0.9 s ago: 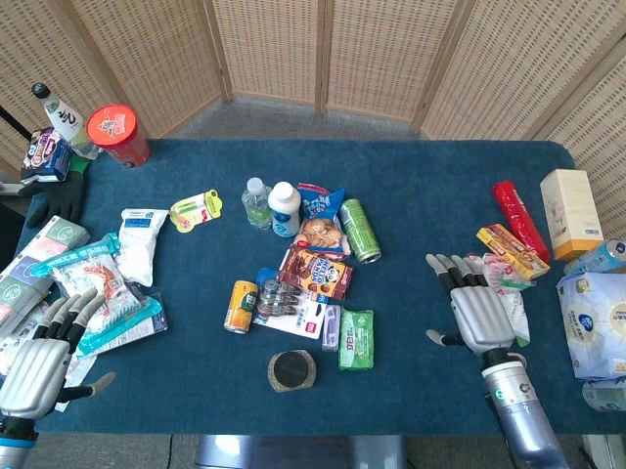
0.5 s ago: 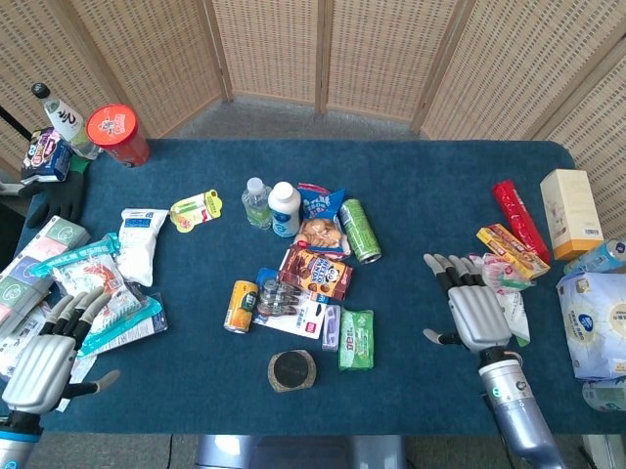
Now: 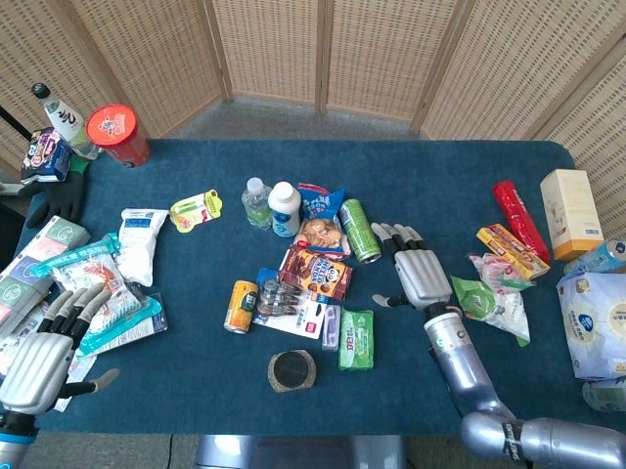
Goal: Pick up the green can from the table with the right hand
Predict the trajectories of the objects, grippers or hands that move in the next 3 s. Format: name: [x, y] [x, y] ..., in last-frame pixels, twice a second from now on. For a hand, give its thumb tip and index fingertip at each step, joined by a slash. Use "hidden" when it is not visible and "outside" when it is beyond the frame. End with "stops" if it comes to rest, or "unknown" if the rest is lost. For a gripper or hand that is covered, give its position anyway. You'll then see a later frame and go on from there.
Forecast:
green can: [360, 231] [357, 231] [358, 231] [370, 223] [366, 223] [367, 222] [377, 210]
left robot hand: [118, 370]/[110, 291] [113, 373]/[103, 294] [109, 375]/[98, 296] [112, 376]/[103, 297] [106, 379]/[94, 300] [104, 380]/[92, 300] [109, 381]/[98, 302]
right robot hand: [373, 297]/[373, 225] [348, 266]/[348, 200] [354, 256]/[356, 192] [379, 251]/[379, 190] [369, 248]/[369, 192] [367, 245]/[372, 201] [376, 235]/[382, 191]

